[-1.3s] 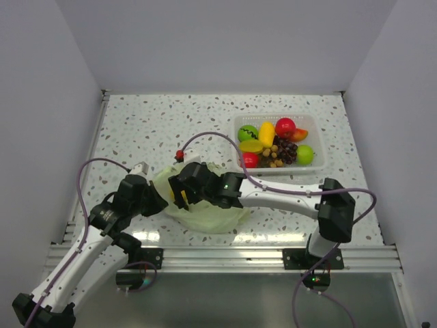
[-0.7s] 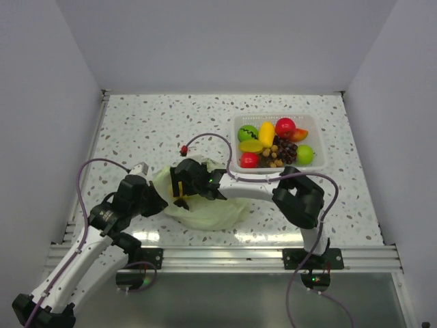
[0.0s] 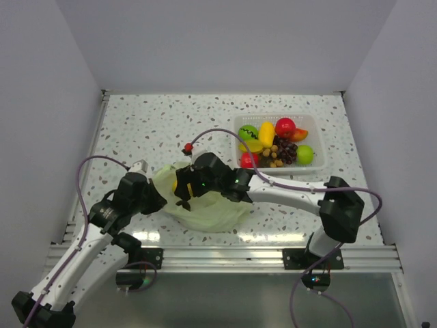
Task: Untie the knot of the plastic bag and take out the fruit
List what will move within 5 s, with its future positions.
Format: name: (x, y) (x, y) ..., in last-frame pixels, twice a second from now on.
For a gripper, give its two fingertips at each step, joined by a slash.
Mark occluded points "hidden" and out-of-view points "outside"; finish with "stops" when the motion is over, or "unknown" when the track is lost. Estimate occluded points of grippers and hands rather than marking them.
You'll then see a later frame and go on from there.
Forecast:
light green plastic bag: (201, 198) (202, 197) (202, 196) (203, 194) (204, 192) (206, 192) (206, 191) (206, 193) (192, 186) stops
yellow pear: (183, 186) (228, 136) (267, 144) stops
dark round fruit: (182, 204) (182, 204) (182, 204) (192, 196) (208, 184) hidden hidden (201, 163) hidden (307, 152) (306, 158)
robot's left gripper: (165, 201)/(165, 201) (165, 198)/(165, 198) (165, 195)/(165, 195) (173, 180)/(173, 180) (170, 204)/(170, 204) (174, 201)/(174, 201) (174, 202)/(174, 202) (171, 199)/(171, 199) (158, 181)/(158, 181) (158, 176)/(159, 176) (145, 181)/(164, 176)
robot's right gripper: (177, 193)/(191, 184) (220, 138)/(238, 132) (261, 136)/(284, 136) (218, 150)/(236, 140) (187, 194)/(201, 182) (194, 194)/(210, 180) (193, 188)/(203, 180) (191, 163)/(204, 152) (284, 129)/(299, 131) (294, 138)/(317, 145) (317, 113)/(344, 123)

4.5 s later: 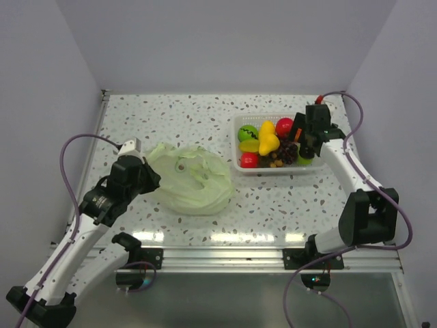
light green plastic bag: (190, 180) (190, 183) (182, 191) (198, 190) (206, 189) (206, 188) (205, 187) (204, 191) (201, 195) stops
robot's left gripper: (158, 176)/(159, 176) (145, 181)/(164, 176) (137, 186)/(161, 180) (155, 187)/(178, 186) (166, 185)/(188, 185) (167, 185)/(188, 186) (163, 182)/(184, 185) (145, 168)/(168, 169) (98, 169)/(123, 163) (65, 191)/(88, 177) (70, 193)/(92, 179)
robot's right gripper: (294, 138)/(317, 145) (317, 113)/(344, 123) (307, 134)/(333, 134) (238, 160)/(253, 144) (190, 168)/(202, 147) (173, 150)/(188, 129) (169, 157)/(184, 139) (177, 160)/(193, 143) (252, 132)/(281, 122) (336, 169)/(365, 173) (360, 180)/(385, 189)

